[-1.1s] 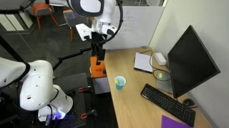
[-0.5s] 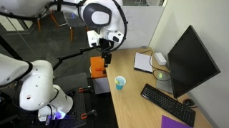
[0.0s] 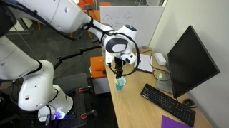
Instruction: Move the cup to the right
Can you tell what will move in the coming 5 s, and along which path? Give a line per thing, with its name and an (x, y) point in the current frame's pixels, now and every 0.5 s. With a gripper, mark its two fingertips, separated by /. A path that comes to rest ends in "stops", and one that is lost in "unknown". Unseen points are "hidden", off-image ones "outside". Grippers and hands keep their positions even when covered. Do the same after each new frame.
blue plastic cup: (120, 82) (120, 82) (120, 82) (120, 82) (120, 82) (120, 83) (122, 84) (127, 89) (132, 97) (136, 104) (137, 106)
gripper: (118, 78)/(116, 69) (122, 87)/(121, 78) (122, 88)/(121, 79) (121, 88)/(120, 79) (120, 90)/(119, 82) (120, 90)/(120, 87) (122, 88)/(122, 88) (126, 93)/(126, 93) (132, 102)/(132, 101) (133, 110)/(133, 110) (134, 111)/(134, 111)

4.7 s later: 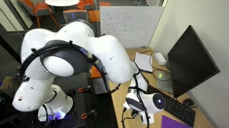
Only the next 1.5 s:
gripper: (134, 111)/(134, 111) (134, 111)/(134, 110) (136, 112)/(139, 107) (137, 107)/(141, 97)

